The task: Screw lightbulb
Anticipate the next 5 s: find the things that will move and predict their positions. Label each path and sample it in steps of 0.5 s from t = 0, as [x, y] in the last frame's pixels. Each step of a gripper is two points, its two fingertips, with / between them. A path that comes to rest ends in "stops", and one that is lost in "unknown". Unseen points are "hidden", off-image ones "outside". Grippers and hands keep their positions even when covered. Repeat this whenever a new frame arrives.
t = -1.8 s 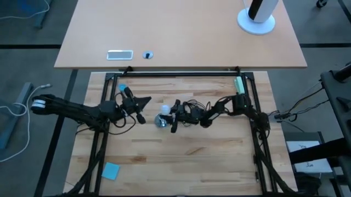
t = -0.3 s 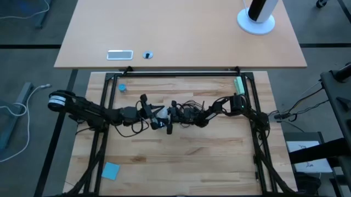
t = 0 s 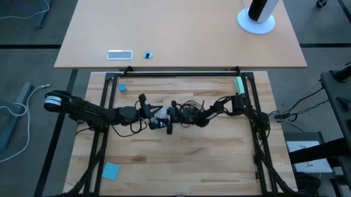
robot's left gripper: [162, 106]/[162, 106] [160, 108]/[160, 108] [158, 106]/[158, 106] [159, 106]/[159, 106] [158, 107]/[158, 107] [158, 107]/[158, 107] [157, 108]/[157, 108] [155, 119]/[155, 119] stops
robot's right gripper: [156, 118]/[157, 113] [156, 120]/[157, 114] [156, 121]/[158, 113] [157, 122]/[159, 113] [158, 123]/[159, 115] [159, 123]/[161, 114] [167, 124]/[169, 115] [172, 121]/[173, 119] [168, 122]/[168, 122] [167, 119]/[167, 119] [166, 117]/[166, 117]

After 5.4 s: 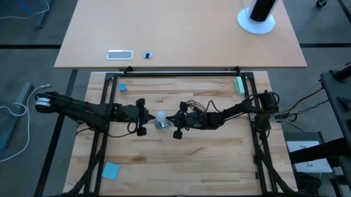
white light bulb: [161, 117] [161, 116] [161, 116] [161, 116] [161, 116] [161, 116] [162, 126] [164, 146] [166, 154] [164, 154] [161, 155]
robot's left gripper: [155, 118]/[155, 118] [155, 116]/[155, 116] [154, 115]/[154, 115] [151, 117]/[151, 117] [155, 118]/[155, 118] [155, 117]/[155, 117] [153, 118]/[153, 118] [154, 119]/[154, 119] [153, 128]/[153, 128] [151, 155]/[151, 155] [156, 156]/[156, 156]
robot's right gripper: [166, 118]/[166, 118] [166, 117]/[166, 117] [166, 117]/[166, 117] [167, 115]/[167, 115] [166, 116]/[166, 116] [166, 117]/[166, 117] [168, 115]/[168, 115] [169, 116]/[169, 116] [173, 135]/[173, 135] [173, 144]/[171, 141] [168, 157]/[163, 150]

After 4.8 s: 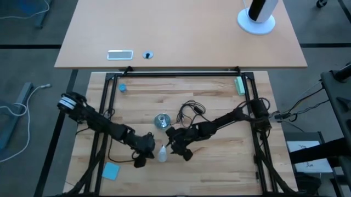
white light bulb: [162, 154] [160, 156] [159, 158] [161, 158] [158, 155] [159, 151] [161, 145] [163, 141] [164, 137] [160, 136] [159, 132]
robot's left gripper: [153, 158]/[153, 158] [156, 155]/[156, 155] [157, 155]/[157, 155] [159, 154]/[159, 154] [158, 150]/[158, 150] [154, 141]/[154, 141] [156, 140]/[156, 140] [156, 139]/[155, 147] [160, 133]/[159, 145] [160, 131]/[160, 143] [161, 132]/[161, 143]
robot's right gripper: [170, 154]/[166, 147] [166, 158]/[160, 151] [163, 158]/[158, 151] [162, 155]/[158, 149] [162, 153]/[161, 150] [162, 153]/[160, 150] [162, 146]/[161, 143] [163, 142]/[163, 138] [163, 139]/[163, 136] [158, 140]/[158, 136] [157, 140]/[157, 137]

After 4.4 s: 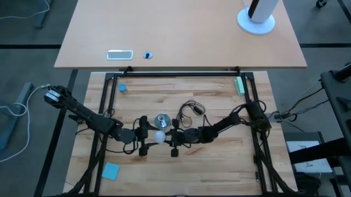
white light bulb: [161, 137] [159, 133] [158, 128] [157, 124] [158, 120] [160, 117] [160, 115] [159, 115] [159, 115] [157, 115] [153, 115]
robot's left gripper: [160, 130]/[160, 142] [161, 131]/[161, 143] [161, 130]/[161, 141] [157, 114]/[159, 124] [159, 107]/[160, 117] [162, 110]/[163, 119] [161, 111]/[162, 119] stops
robot's right gripper: [159, 139]/[159, 136] [157, 140]/[157, 137] [157, 141]/[158, 135] [166, 137]/[167, 131] [168, 132]/[169, 129] [172, 133]/[172, 131] stops

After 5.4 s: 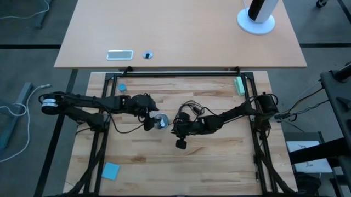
white light bulb: [150, 115] [133, 124] [122, 129] [125, 130] hidden [151, 124] [155, 125] [158, 127] [157, 126] [156, 128] [155, 129]
robot's left gripper: [158, 111]/[160, 120] [137, 118]/[140, 127] [125, 121]/[129, 130] [125, 126]/[128, 133] [145, 123]/[146, 129] [160, 119]/[160, 126] [160, 120]/[160, 126] [162, 125]/[162, 131] [159, 121]/[160, 127] [156, 126]/[155, 133] [155, 126]/[155, 133]
robot's right gripper: [171, 132]/[171, 131] [171, 132]/[171, 131] [171, 133]/[171, 131] [171, 133]/[171, 131] [169, 134]/[169, 133] [165, 135]/[165, 133] [168, 137]/[168, 136] [161, 134]/[161, 133] [168, 134]/[168, 133] [172, 137]/[172, 137] [167, 135]/[168, 130]

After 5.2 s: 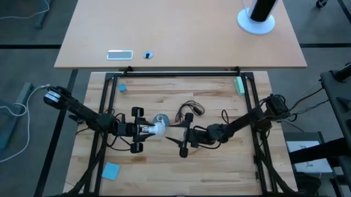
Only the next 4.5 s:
white light bulb: [155, 129] [155, 129] [155, 128] [156, 127] [162, 125] [168, 125] [171, 126] [175, 127] [177, 127] [180, 125]
robot's left gripper: [155, 126]/[155, 133] [155, 125]/[155, 132] [155, 125]/[155, 133] [157, 124]/[158, 133] [160, 122]/[161, 133] [163, 122]/[164, 132] [172, 125]/[172, 133] [178, 126]/[178, 131] [178, 123]/[179, 128] [179, 122]/[180, 126]
robot's right gripper: [166, 136]/[168, 126] [157, 136]/[160, 121] [155, 134]/[157, 121] [157, 130]/[159, 119] [162, 128]/[164, 118] [172, 128]/[174, 119] [179, 131]/[179, 121] [181, 132]/[181, 122] [181, 132]/[181, 120] [185, 126]/[186, 114]

